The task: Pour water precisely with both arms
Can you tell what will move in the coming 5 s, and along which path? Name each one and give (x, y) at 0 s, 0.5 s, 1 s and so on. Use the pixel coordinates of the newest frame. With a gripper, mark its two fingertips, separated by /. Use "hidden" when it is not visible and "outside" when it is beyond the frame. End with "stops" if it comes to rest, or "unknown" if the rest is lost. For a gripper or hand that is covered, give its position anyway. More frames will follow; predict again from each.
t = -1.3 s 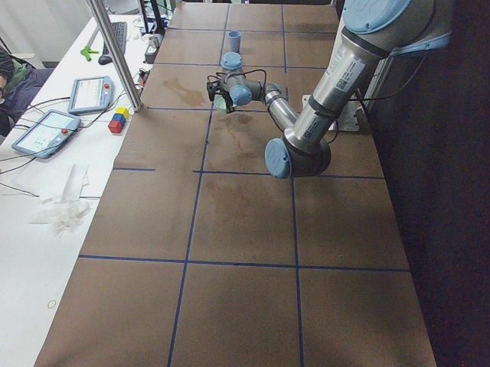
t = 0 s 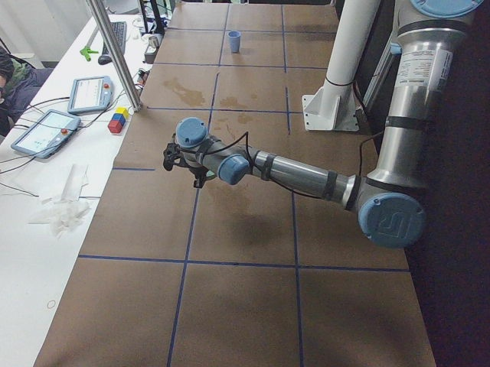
robot's left gripper: (204, 180)/(205, 180) (216, 211)/(216, 210) (215, 221)/(215, 220) (221, 218)/(221, 217) (226, 217)/(226, 216) (225, 217)/(225, 215) (223, 220)/(225, 206) (213, 228)/(218, 207) (202, 243)/(211, 219) (221, 268)/(228, 240) (226, 275)/(233, 247)

